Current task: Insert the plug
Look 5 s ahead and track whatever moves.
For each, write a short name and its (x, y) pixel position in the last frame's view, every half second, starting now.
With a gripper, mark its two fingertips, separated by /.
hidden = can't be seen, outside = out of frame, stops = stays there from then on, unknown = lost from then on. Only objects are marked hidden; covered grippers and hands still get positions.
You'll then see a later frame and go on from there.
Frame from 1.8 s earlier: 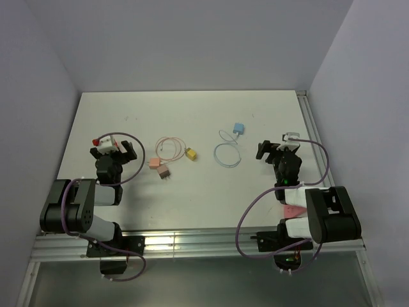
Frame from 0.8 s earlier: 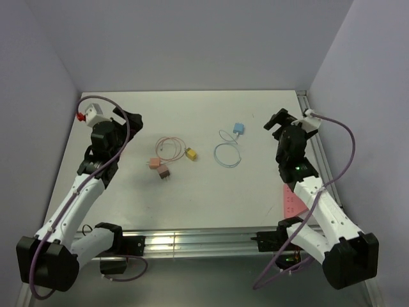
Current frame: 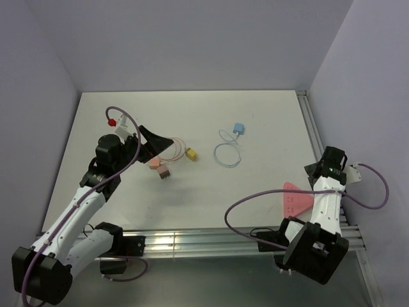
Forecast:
pink triangular power strip: (295, 200) (293, 204) (284, 208) stops
robot's left gripper: (161, 148)/(172, 141) (164, 150)/(174, 144) (162, 150)/(173, 145) (162, 149)/(174, 144) (167, 149)/(179, 143) (164, 145)/(177, 137) (164, 148)/(177, 140) (174, 149)/(184, 144) (227, 186)/(230, 186) (270, 215)/(270, 215) (280, 218)/(280, 218)
robot's right gripper: (311, 175)/(319, 196) (306, 181)/(313, 200) (267, 166)/(278, 183) (281, 157)/(293, 175) (296, 194)/(304, 213) (277, 197)/(288, 213) (247, 171)/(262, 184) (277, 175)/(294, 189) (304, 148)/(317, 167) (296, 139)/(309, 158) (292, 138)/(304, 157)

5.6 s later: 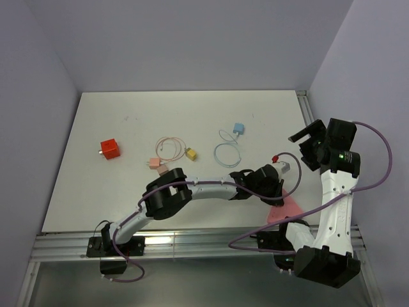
pink triangular power strip: (284, 209) (285, 208) (285, 208) (286, 207) (288, 207) (291, 189) (278, 183) (265, 176) (249, 170) (244, 169) (244, 169)
robot's left gripper: (282, 203)/(282, 203) (267, 188)/(267, 188) (271, 207)/(271, 207) (285, 225)/(285, 225) (282, 219)/(282, 219) (267, 185)/(267, 185) (246, 179)/(248, 179) (222, 165)/(233, 169) (203, 161)/(216, 164) (197, 162)/(211, 164) (188, 157)/(202, 159)
robot's right gripper: (291, 138)/(303, 157) (295, 139)/(307, 158) (294, 141)/(306, 160) (294, 140)/(305, 159) (293, 140)/(305, 159) (293, 145)/(305, 163) (306, 165)/(316, 185) (293, 181)/(299, 200) (251, 163)/(263, 179) (253, 147)/(269, 161) (235, 124)/(250, 130)

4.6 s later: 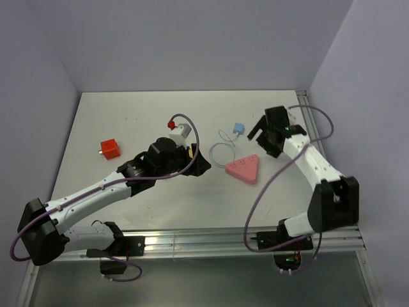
blue charger plug with cable: (238, 129) (238, 129) (234, 124) (219, 125) (205, 147) (201, 179) (201, 182) (199, 182) (194, 175) (195, 170) (195, 168)
robot's left gripper: (197, 162)/(210, 165) (188, 156)/(202, 158) (187, 158)/(201, 159) (183, 150)/(193, 150) (170, 151)/(184, 149) (182, 168)/(192, 164) (186, 180)/(195, 176) (198, 184)/(201, 183) (191, 173)/(193, 173) (193, 170)/(194, 171) (198, 170)/(198, 168)
robot's right gripper: (251, 140)/(267, 152) (233, 124)/(249, 130) (234, 126)/(242, 129) (214, 117)/(223, 118) (202, 152)/(209, 147) (197, 183)/(202, 174) (195, 186)/(199, 176) (195, 186)/(199, 176) (201, 174)/(217, 163) (202, 179)/(210, 172) (201, 183)/(210, 167)

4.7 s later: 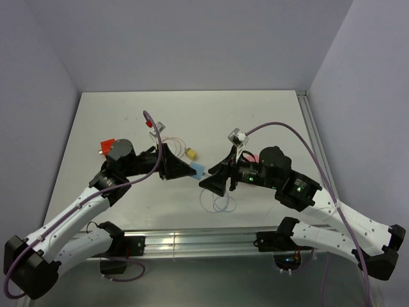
blue charger plug with cable: (197, 171) (194, 166) (192, 162) (195, 161) (196, 161) (197, 158) (210, 146) hidden (249, 150) hidden hidden
robot's left gripper: (194, 170)/(195, 171) (196, 171)/(195, 167) (192, 164)/(190, 158) (195, 163)/(193, 158) (197, 163)/(194, 158) (197, 164)/(193, 157) (179, 156)/(183, 144) (194, 164)/(198, 161) (223, 172)/(223, 172) (233, 177)/(233, 177) (226, 185)/(235, 176)
robot's right gripper: (199, 182)/(208, 170) (204, 180)/(211, 163) (193, 169)/(200, 151) (192, 167)/(197, 152) (191, 167)/(195, 152) (191, 166)/(194, 153) (205, 153)/(213, 145) (240, 146)/(251, 145) (244, 151)/(255, 150) (247, 153)/(258, 152) (251, 157)/(262, 157)

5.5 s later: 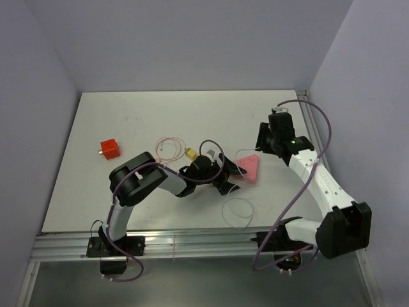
pink triangular power strip: (244, 169) (244, 169) (245, 168) (247, 168) (241, 166) (233, 173) (230, 178) (227, 177) (226, 178) stops
blue charger plug with cable: hidden hidden hidden hidden hidden (245, 168) (243, 171) (240, 175) (241, 175) (241, 174) (238, 176)
robot's left gripper: (239, 187)/(246, 172) (245, 183)/(249, 170) (241, 182)/(247, 171) (243, 177)/(247, 169) (239, 173)/(242, 170) (225, 182)/(229, 180) (218, 184)/(222, 182) (217, 185)/(221, 183) stops
robot's right gripper: (258, 146)/(268, 147) (260, 144)/(271, 147) (259, 143)/(269, 145) (258, 143)/(269, 145) (254, 148)/(264, 151) (242, 168)/(251, 169) (239, 171)/(248, 173) (235, 174)/(245, 175) (237, 173)/(246, 175) (237, 173)/(246, 176) (233, 174)/(243, 177)

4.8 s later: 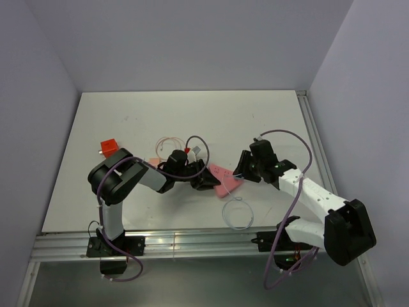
pink triangular power strip: (225, 180) (225, 181) (224, 182) (224, 184) (222, 187) (222, 187) (222, 188) (225, 186) stops
robot's left gripper: (216, 187)/(219, 184) (215, 188)/(218, 186) (216, 189)/(219, 186) (216, 191)/(219, 188) (215, 195)/(218, 191) (215, 195)/(218, 192) (214, 195)/(217, 192) (217, 192)/(220, 190) (212, 186)/(224, 181) (185, 182)/(202, 177) (169, 158)/(188, 150)
robot's right gripper: (234, 174)/(243, 177) (233, 176)/(243, 179) (233, 175)/(243, 177) (232, 175)/(242, 178) (231, 179)/(241, 182) (230, 181)/(240, 183) (229, 182)/(239, 185) (221, 186)/(242, 188) (234, 181)/(256, 183) (244, 165)/(266, 171) (236, 147)/(259, 152)

